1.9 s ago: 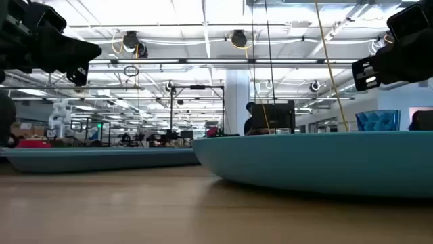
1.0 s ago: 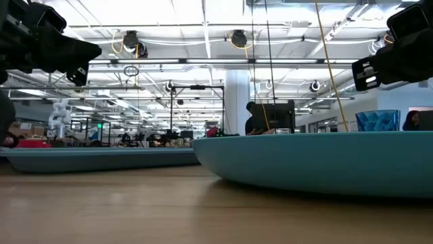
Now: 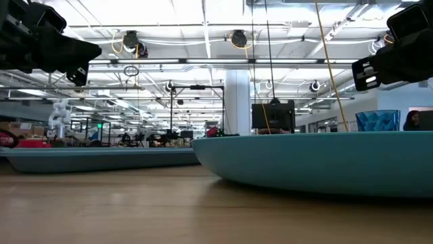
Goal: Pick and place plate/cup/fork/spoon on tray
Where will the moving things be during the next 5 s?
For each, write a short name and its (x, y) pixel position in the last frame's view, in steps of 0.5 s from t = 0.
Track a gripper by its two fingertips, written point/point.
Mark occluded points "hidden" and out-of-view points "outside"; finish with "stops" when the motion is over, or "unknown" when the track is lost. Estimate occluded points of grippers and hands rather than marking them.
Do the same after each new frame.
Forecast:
robot's left gripper: (99, 51)/(97, 48) (99, 51)/(97, 48) (108, 45)/(106, 42) outside outside outside outside (130, 39)/(133, 37) (105, 75)/(112, 75) (114, 104)/(123, 103) (87, 130)/(95, 131)
robot's right gripper: (373, 70)/(373, 70) (370, 71)/(369, 71) (360, 71)/(360, 71) outside outside outside outside outside outside outside outside

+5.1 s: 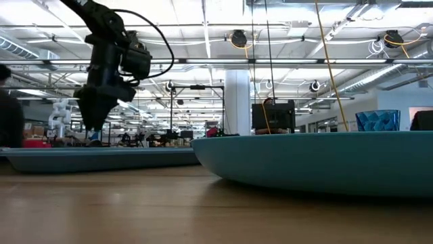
light blue tray: (118, 159) (118, 159) (118, 159) (118, 159) (118, 159) (116, 159) (116, 159) (116, 160) (132, 134) (166, 157) (172, 161)
round teal plate: (335, 163) (335, 163) (335, 163) (335, 163) (335, 163) (335, 163) (335, 163) (335, 163) (335, 163) (377, 164) (386, 165)
robot's left gripper: (92, 131)/(99, 132) (100, 133)/(110, 135) (95, 153)/(105, 155) (110, 139)/(119, 142) (109, 150)/(117, 152) (113, 144)/(118, 146) (117, 142)/(122, 144) (113, 153)/(123, 155) (121, 154)/(126, 155) (146, 148)/(150, 147) (141, 155)/(144, 155)

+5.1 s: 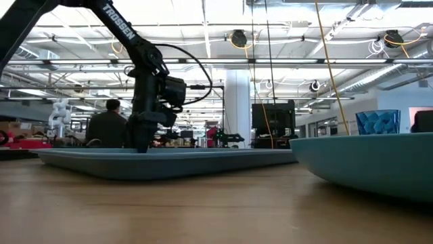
light blue tray: (172, 161) (170, 161) (169, 161) (169, 161) (169, 161) (169, 161) (169, 161) (169, 161) (169, 161) (180, 161) (181, 161)
robot's left gripper: (138, 158)/(141, 158) (146, 150)/(146, 150) (151, 143)/(151, 143) (131, 141)/(135, 141) (119, 125)/(137, 125) (98, 91)/(127, 90) (50, 110)/(98, 111) (47, 125)/(93, 121) outside/(46, 146) (36, 162)/(87, 154) (50, 164)/(81, 161)

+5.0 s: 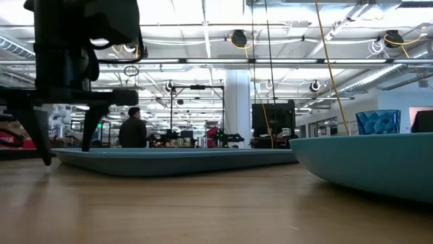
light blue tray: (181, 161) (207, 161) (213, 161) (209, 159) (211, 159) (214, 158) (213, 159) (212, 160) (212, 160) (214, 160) (216, 160)
round teal plate: (386, 165) (389, 165) (396, 164) (401, 163) stops
robot's left gripper: (50, 164)/(81, 161) (81, 167)/(92, 165) (105, 161)/(114, 160) (96, 154)/(102, 154) (99, 153)/(106, 153) (95, 153)/(102, 154) (92, 153)/(103, 154) (95, 153)/(107, 154) (95, 153)/(106, 154) (101, 153)/(112, 154) (101, 153)/(111, 154)

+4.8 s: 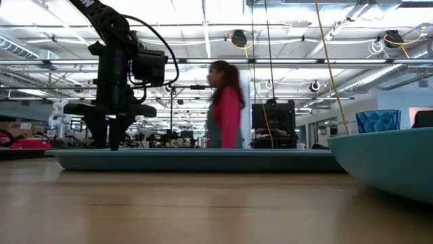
round teal plate: (403, 162) (403, 162) (403, 162) (403, 162) (403, 162) (403, 164) (406, 163) (400, 115) (342, 49) (263, 63) (240, 91)
robot's left gripper: (103, 153)/(113, 154) (99, 144)/(109, 144) (140, 84)/(149, 78) outside outside outside outside outside outside outside outside
robot's right gripper: outside outside outside (368, 16)/(370, 31) outside outside outside outside (408, 81)/(408, 81) (297, 92)/(297, 92) (275, 125)/(275, 125)

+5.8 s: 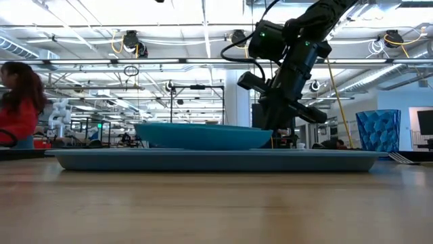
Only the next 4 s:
round teal plate: (204, 136) (204, 141) (204, 145) (204, 150) stops
robot's left gripper: outside outside outside outside outside outside outside outside (209, 18)/(213, 10)
robot's right gripper: (265, 134)/(265, 134) (266, 134)/(273, 137) (263, 103)/(275, 111) (256, 43)/(263, 53) (266, 15)/(270, 25) (304, 64)/(313, 70) (318, 58)/(327, 62) (346, 72)/(354, 73) (354, 69)/(361, 69)

